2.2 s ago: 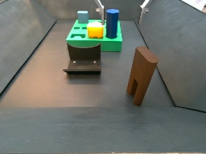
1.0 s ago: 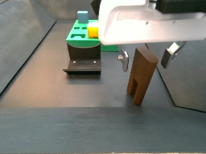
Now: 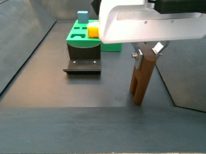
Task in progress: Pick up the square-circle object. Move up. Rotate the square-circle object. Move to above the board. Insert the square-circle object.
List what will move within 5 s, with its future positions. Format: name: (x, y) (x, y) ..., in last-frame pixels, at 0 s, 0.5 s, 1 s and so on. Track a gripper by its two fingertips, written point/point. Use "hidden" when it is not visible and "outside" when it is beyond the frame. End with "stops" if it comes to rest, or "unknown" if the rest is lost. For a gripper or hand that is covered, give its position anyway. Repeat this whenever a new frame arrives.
brown two-legged square-circle peg: (143, 74) (145, 75) (148, 66) (147, 49) (139, 22) (134, 8) (134, 8) (134, 8) (134, 9) (135, 9) (134, 13)
gripper: (136, 67)/(151, 65) (138, 68)/(153, 67) (141, 60)/(157, 59) (139, 39)/(156, 39) (132, 13)/(147, 13) outside outside outside outside/(140, 0) outside/(139, 0) outside/(137, 0)

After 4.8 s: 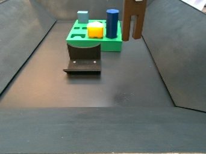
brown two-legged square-circle peg: (135, 9) (133, 20) (131, 30) (130, 38) (129, 42) stops
gripper: outside/(138, 0) outside/(137, 0) (131, 17)/(133, 21) (128, 33)/(130, 38) (128, 33)/(130, 39) (127, 32)/(131, 41) (128, 19)/(133, 29) (129, 10)/(138, 19) (125, 10)/(143, 19) (122, 11)/(146, 18) (120, 12)/(148, 17)

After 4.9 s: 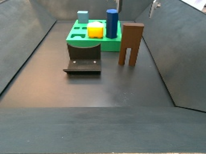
brown two-legged square-circle peg: (131, 43) (131, 43) (131, 43) (132, 37) (134, 27) (136, 16) (139, 4) hidden hidden hidden hidden
gripper: (120, 12)/(148, 17) (119, 14)/(148, 15) (120, 20)/(147, 20) (118, 37)/(143, 37) (126, 32)/(137, 32) (128, 12)/(142, 12) outside outside outside outside outside

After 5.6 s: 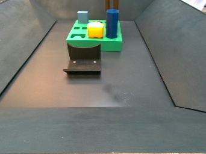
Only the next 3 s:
brown two-legged square-circle peg: hidden hidden (112, 5) (112, 5) (111, 5) (112, 10) (113, 15)
gripper: outside outside outside outside outside (108, 0)/(116, 0) (109, 10)/(116, 10)

